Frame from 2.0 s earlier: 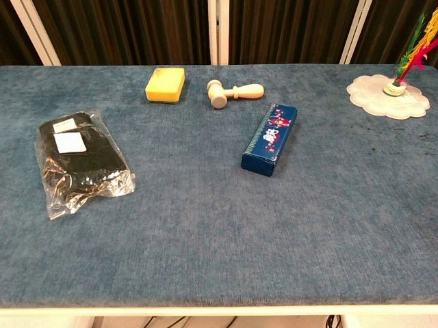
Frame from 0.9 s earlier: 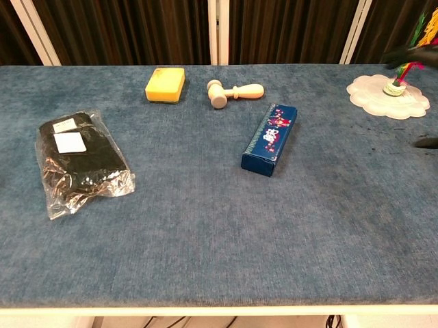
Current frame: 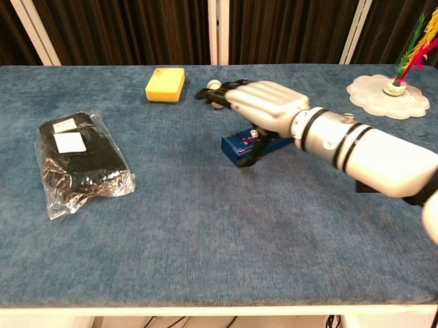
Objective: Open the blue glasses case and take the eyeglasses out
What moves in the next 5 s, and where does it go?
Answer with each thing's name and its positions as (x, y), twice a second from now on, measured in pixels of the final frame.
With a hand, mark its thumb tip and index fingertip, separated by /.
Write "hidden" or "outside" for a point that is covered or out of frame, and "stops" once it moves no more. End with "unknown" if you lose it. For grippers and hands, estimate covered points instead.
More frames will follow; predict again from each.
blue glasses case: (265, 137) (265, 137) (265, 137) (266, 137) (266, 136) (274, 136) (284, 139) (286, 142) (295, 141) (317, 137) (326, 133)
five-fingered robot hand: (237, 165)/(207, 101) (268, 139)/(248, 109) (276, 143)/(258, 121) (275, 138)/(259, 119) (275, 134)/(261, 119) (277, 123)/(267, 114) (274, 114)/(261, 98) (265, 124)/(246, 102) (267, 149)/(252, 139) (324, 141)/(307, 136) (395, 118)/(374, 115)

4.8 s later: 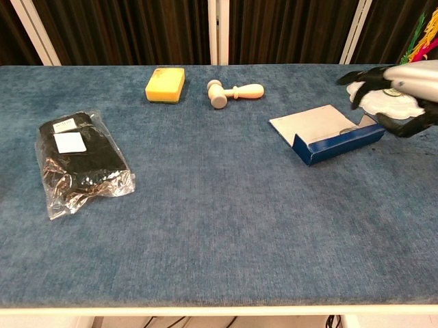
blue glasses case: (326, 133) (326, 133) (291, 141) (228, 174) (228, 174) (236, 158) (245, 145) (247, 142) (250, 142) (251, 144) (259, 155)
wire-rimmed eyeglasses: (337, 139) (337, 139) (306, 146) (250, 169) (250, 169) (252, 148) (253, 131) (252, 127) (252, 126) (251, 126) (247, 140)
five-fingered robot hand: (377, 115)/(353, 108) (423, 121)/(404, 124) (344, 118)/(331, 115) (248, 138)/(228, 120) (236, 192)/(199, 134) (260, 185)/(220, 116) (284, 154)/(246, 87) (287, 145)/(260, 82) (284, 132)/(266, 97) (258, 125)/(246, 109) (249, 130)/(238, 119)

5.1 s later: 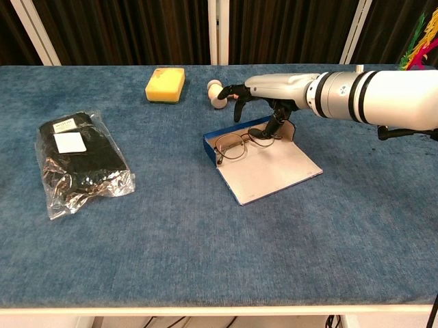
blue glasses case: (261, 157) (261, 157) (261, 157) (261, 157) (265, 146) (266, 131) (264, 138) stops
wire-rimmed eyeglasses: (246, 143) (246, 143) (246, 143) (246, 142) (249, 133) (257, 120) (269, 156) stops
five-fingered robot hand: (248, 131)/(237, 121) (252, 136)/(240, 121) (251, 134)/(239, 123) (250, 128)/(240, 123) (250, 118)/(243, 113) (257, 101)/(250, 95) (258, 111)/(250, 103) (269, 130)/(257, 118) (274, 147)/(261, 135) (269, 152)/(263, 147) (271, 152)/(268, 150)

